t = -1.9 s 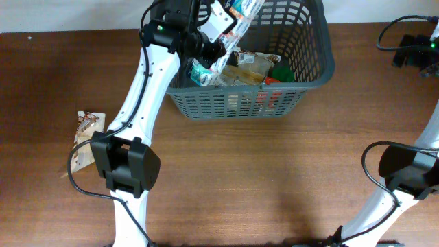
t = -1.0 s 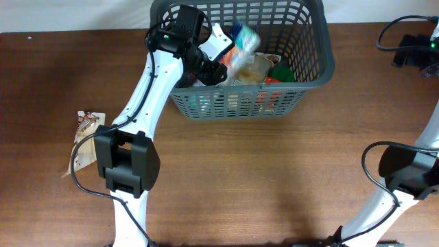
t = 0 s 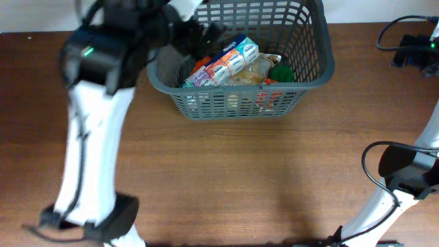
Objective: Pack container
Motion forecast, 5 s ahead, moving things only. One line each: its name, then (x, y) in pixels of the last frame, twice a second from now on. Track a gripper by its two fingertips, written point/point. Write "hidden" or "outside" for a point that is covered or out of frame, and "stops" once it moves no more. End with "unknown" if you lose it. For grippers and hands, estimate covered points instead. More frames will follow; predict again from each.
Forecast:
robot's left gripper: outside/(221, 28) (104, 40)/(152, 48) (46, 81)/(92, 69) (54, 124)/(91, 109) (71, 140)/(104, 131) (65, 145)/(99, 136) (78, 149)/(110, 144) (74, 158)/(105, 151) (76, 153)/(106, 147) (79, 154)/(107, 149) (84, 152)/(101, 149)

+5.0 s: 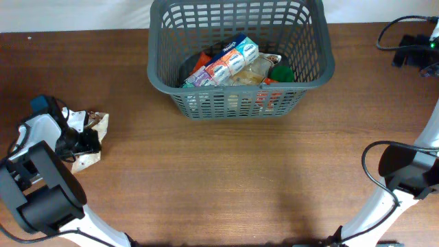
beige snack pouch: (89, 141) (84, 135) (63, 50) (181, 23) (233, 24) (233, 47) (234, 62) (237, 72) (236, 74) stops
robot's left gripper: (84, 152)/(101, 149) (90, 143)/(90, 143) (76, 52)/(76, 52) outside (235, 24)/(235, 24) (233, 51)/(233, 51) (227, 59)/(234, 65) (223, 52)/(237, 62) (159, 18)/(193, 39) (122, 61)/(165, 86) (85, 159)/(139, 189)

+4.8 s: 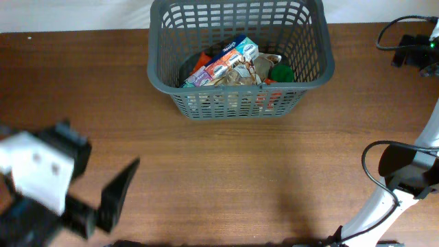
robot's left gripper: (84, 125)/(138, 156) (80, 217)/(134, 245) (74, 240)/outside (91, 227)/outside (96, 195)/(147, 224) (88, 192)/(144, 214) (93, 159)/(147, 173) (99, 143)/(149, 155) (101, 140)/(146, 146) (104, 142)/(146, 144) (108, 146)/(147, 146)

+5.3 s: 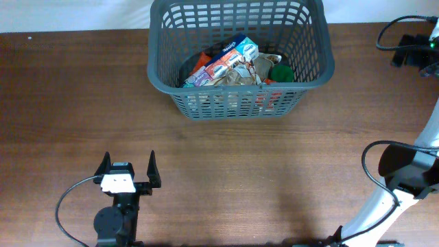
robot's right gripper: (395, 64)/(434, 76) (395, 64)/(434, 76) (395, 64)/(434, 76) (395, 64)/(434, 76) (395, 64)/(434, 76) (395, 64)/(435, 76) (401, 20)/outside outside (370, 59)/(423, 62) (348, 119)/(395, 118) (333, 138)/(376, 135)

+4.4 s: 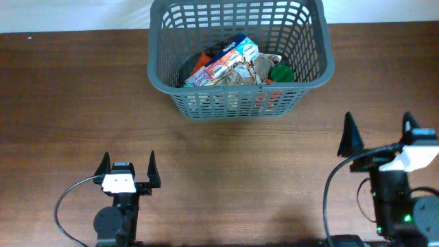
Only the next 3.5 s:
robot's right gripper: (352, 113)/(401, 113) (334, 137)/(377, 133) (328, 141)/(369, 138) (317, 146)/(354, 143) (313, 149)/(348, 146) stops

